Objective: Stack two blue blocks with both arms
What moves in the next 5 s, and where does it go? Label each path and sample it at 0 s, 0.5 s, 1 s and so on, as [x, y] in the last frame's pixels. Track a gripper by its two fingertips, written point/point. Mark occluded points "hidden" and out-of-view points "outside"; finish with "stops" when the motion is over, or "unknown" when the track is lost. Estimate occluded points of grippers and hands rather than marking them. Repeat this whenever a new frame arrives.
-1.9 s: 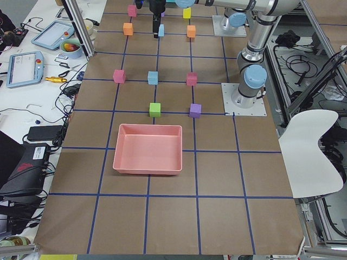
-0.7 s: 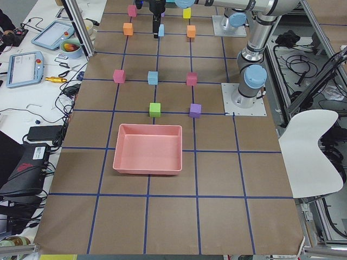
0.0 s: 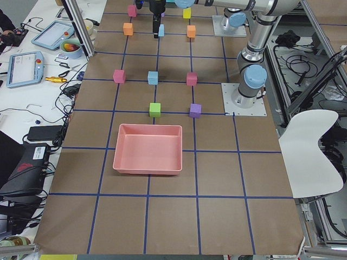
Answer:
light blue block: [159, 30] [159, 30] [159, 30] [159, 32] [159, 33] [160, 36] [162, 42] [164, 49] [165, 51] stops
robot's left gripper: [156, 39]/[158, 28] [156, 39]/[158, 28] [156, 39]/[158, 28] [156, 39]/[158, 28] [156, 39]/[158, 28] [156, 39]/[158, 28] [156, 39]/[158, 28] [156, 39]/[158, 28] [156, 39]/[158, 28] [156, 40]/[158, 29] [156, 48]/[158, 37]
robot's right gripper: [158, 18]/[159, 10] [160, 28]/[160, 21] [160, 32]/[161, 25] [157, 35]/[158, 30] [157, 35]/[158, 31] [157, 40]/[158, 36] [161, 49]/[163, 45] [163, 54]/[164, 50] [163, 55]/[164, 51] [162, 55]/[164, 50] [158, 49]/[161, 42]

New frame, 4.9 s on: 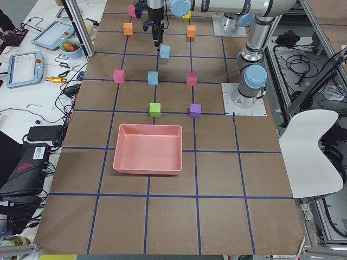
light blue block: [153, 78] [153, 78] [153, 78] [153, 76] [153, 69] [157, 45] [164, 42] [164, 43] stops
robot's left gripper: [157, 46]/[158, 35] [152, 67]/[153, 57] [150, 80]/[152, 69] [152, 82]/[153, 76] [151, 73]/[152, 68] [156, 49]/[157, 44] [163, 44]/[164, 40] [165, 46]/[165, 42] [162, 47]/[162, 43] [164, 50]/[164, 44] [161, 46]/[162, 37]
robot's right gripper: [159, 51]/[162, 44] [154, 33]/[157, 26] [157, 13]/[159, 6] [165, 7]/[165, 0] [163, 1]/outside outside outside outside outside [167, 0]/outside [167, 1]/outside

